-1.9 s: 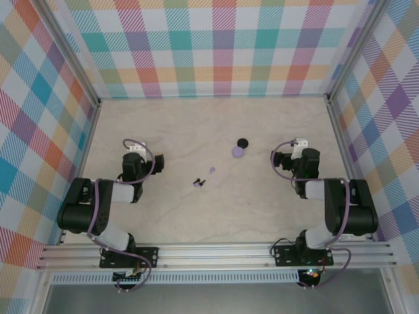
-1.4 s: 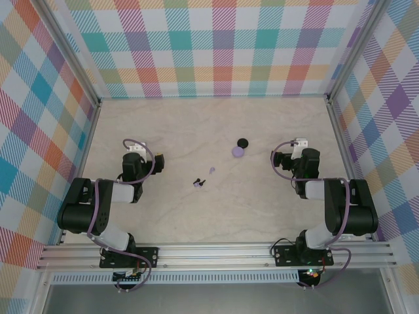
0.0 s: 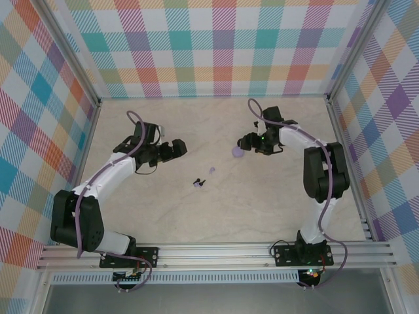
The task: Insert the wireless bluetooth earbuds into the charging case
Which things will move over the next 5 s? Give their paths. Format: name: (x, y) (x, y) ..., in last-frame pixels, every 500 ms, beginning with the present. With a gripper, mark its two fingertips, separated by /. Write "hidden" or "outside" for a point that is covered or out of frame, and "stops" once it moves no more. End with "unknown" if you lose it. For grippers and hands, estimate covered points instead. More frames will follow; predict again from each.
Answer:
purple charging case: (238, 152) (236, 152) (234, 152) hidden hidden hidden (232, 152) (232, 152) (233, 152) (233, 152) (231, 140)
robot's left gripper: (164, 156)/(184, 151) (169, 159)/(189, 154) (171, 160)/(190, 155) (184, 155)/(201, 151) (205, 148)/(217, 142) (219, 150)/(227, 145) (222, 152)/(230, 148) (227, 152)/(235, 148) (229, 152)/(235, 148) (232, 150)/(235, 149) (230, 141)/(233, 139)
robot's right gripper: (246, 147)/(259, 149) (238, 146)/(249, 148) (232, 153)/(242, 154) (226, 156)/(236, 157) (238, 147)/(245, 149) (239, 150)/(243, 151) (238, 150)/(242, 152) (238, 150)/(242, 151) (239, 150)/(241, 151) (239, 150)/(242, 151) (245, 138)/(250, 140)

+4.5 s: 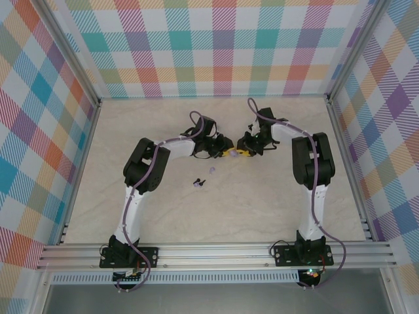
purple charging case: (233, 152) (231, 140) (229, 127) (228, 126) stops
robot's left gripper: (232, 150)/(235, 149) (230, 140)/(233, 139) (227, 127)/(229, 126) (224, 121)/(226, 122) (224, 123)/(226, 124) (226, 124)/(227, 125) (227, 124)/(228, 125) (226, 124)/(229, 127) (226, 123)/(228, 126) (227, 125)/(228, 126) (223, 127)/(225, 129)
robot's right gripper: (239, 150)/(242, 152) (245, 137)/(250, 140) (242, 126)/(248, 128) (236, 125)/(241, 124) (234, 123)/(238, 122) (229, 128)/(232, 126) (229, 128)/(230, 127) (230, 124)/(231, 123) (230, 122)/(231, 121) (231, 125)/(232, 123) (236, 125)/(243, 121)

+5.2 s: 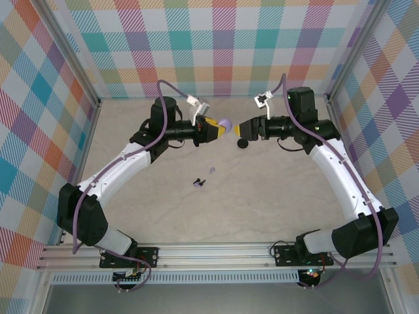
purple charging case: (225, 126) (226, 128) (226, 130) (227, 131) (225, 138) (215, 151) (209, 157) stops
robot's left gripper: (222, 127)/(224, 130) (225, 128)/(226, 132) (225, 129)/(226, 133) (227, 135)/(227, 139) (223, 139)/(224, 143) (213, 152)/(214, 156) (207, 158)/(208, 163) (205, 160)/(206, 164) stops
robot's right gripper: (236, 127)/(244, 123) (233, 129)/(242, 125) (233, 129)/(243, 124) (235, 126)/(246, 122) (244, 119)/(259, 115) (241, 143)/(254, 144) (220, 158)/(230, 158) (212, 164)/(221, 163) (210, 167)/(219, 167) (212, 168)/(219, 168) (216, 167)/(221, 167)

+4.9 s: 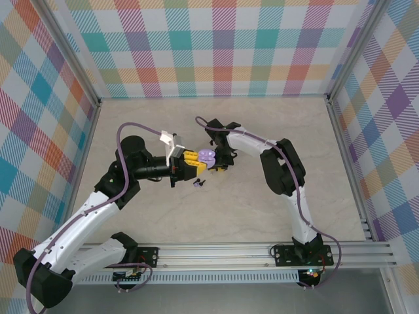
purple earbud: (213, 171) (230, 168) (234, 168) stops
robot's right gripper: (215, 167)/(220, 167) (232, 165)/(237, 164) (232, 165)/(242, 165) (233, 164)/(241, 165) (232, 164)/(240, 166) (233, 165)/(239, 166) (235, 165)/(240, 165) (234, 164)/(241, 164) (233, 162)/(241, 162) (234, 165)/(241, 165) (235, 165)/(241, 165)

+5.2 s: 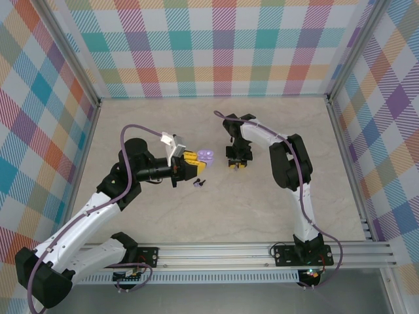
purple charging case: (205, 158) (204, 154) (204, 153) (208, 151) (212, 149) stops
purple earbud: (236, 167) (237, 169) (238, 157) (230, 152) (222, 146) (216, 144) stops
robot's left gripper: (203, 160)/(204, 164) (202, 156)/(204, 159) (203, 154)/(205, 156) (208, 153)/(211, 154) (211, 150)/(214, 152) stops
robot's right gripper: (236, 165)/(241, 165) (238, 165)/(242, 166) (240, 152)/(244, 153) (234, 136)/(237, 137) (222, 134)/(225, 134) (218, 133)/(221, 133) (216, 134)/(219, 134) stops

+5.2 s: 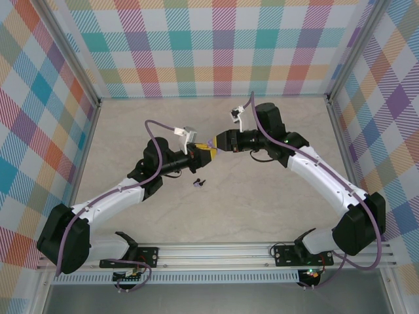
purple charging case: (215, 147) (214, 147) (213, 147) (212, 148) (211, 149) (211, 149) (210, 149) (205, 149) (196, 150) (187, 153) (187, 153)
purple earbud: (213, 145) (214, 145) (214, 145) (213, 146) (212, 147) (212, 147) (211, 147) (206, 147) (197, 148) (188, 151) (188, 151)
robot's left gripper: (213, 148)/(215, 150) (213, 149)/(215, 151) (211, 149)/(213, 152) (210, 149)/(212, 152) (211, 151)/(213, 153) (211, 152)/(213, 155) (210, 150)/(212, 153) (203, 152)/(206, 155) (194, 154)/(196, 157) (185, 156)/(188, 159) (184, 156)/(187, 159)
robot's right gripper: (215, 138)/(220, 137) (214, 137)/(222, 136) (219, 140)/(225, 138) (217, 141)/(222, 140) (219, 142)/(223, 141) (215, 142)/(220, 141) (218, 140)/(225, 138) (234, 138)/(244, 137) (216, 162)/(223, 161) (200, 183)/(206, 181) (195, 181)/(200, 179)

